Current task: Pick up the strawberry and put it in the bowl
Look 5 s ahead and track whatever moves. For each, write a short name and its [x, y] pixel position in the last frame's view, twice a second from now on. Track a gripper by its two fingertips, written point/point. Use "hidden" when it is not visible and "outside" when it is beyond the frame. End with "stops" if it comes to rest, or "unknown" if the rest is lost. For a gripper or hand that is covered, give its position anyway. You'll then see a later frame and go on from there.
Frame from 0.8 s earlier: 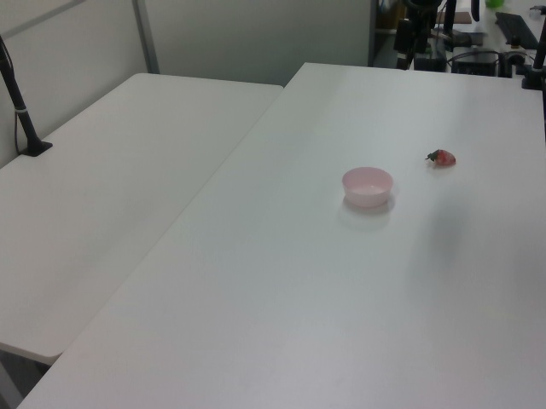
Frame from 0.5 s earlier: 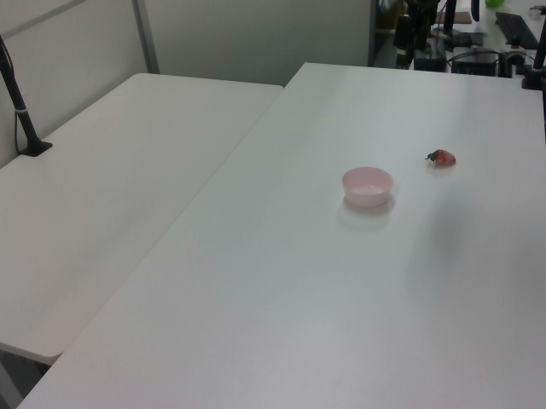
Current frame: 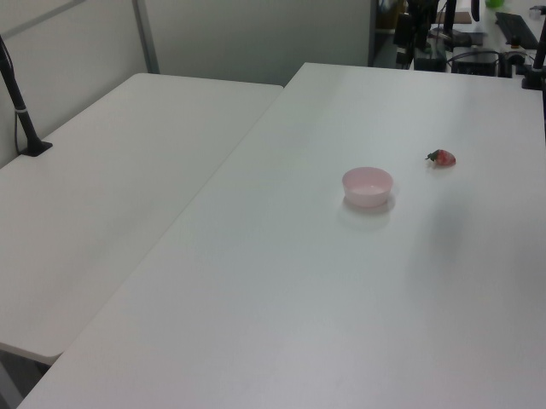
red strawberry: [442, 158] [442, 158] [442, 158] [442, 158] [442, 158] [442, 158] [439, 147] [397, 157] [365, 169] [362, 180] [368, 188]
gripper: [418, 49]/[401, 64] [418, 49]/[402, 65] [435, 52]/[439, 68] [451, 79]/[453, 96] [451, 132]/[457, 151] [444, 155]/[449, 171] [443, 153]/[445, 161] [401, 145]/[400, 153] [366, 169]/[361, 177] [364, 164]/[352, 181] [402, 82]/[383, 95]

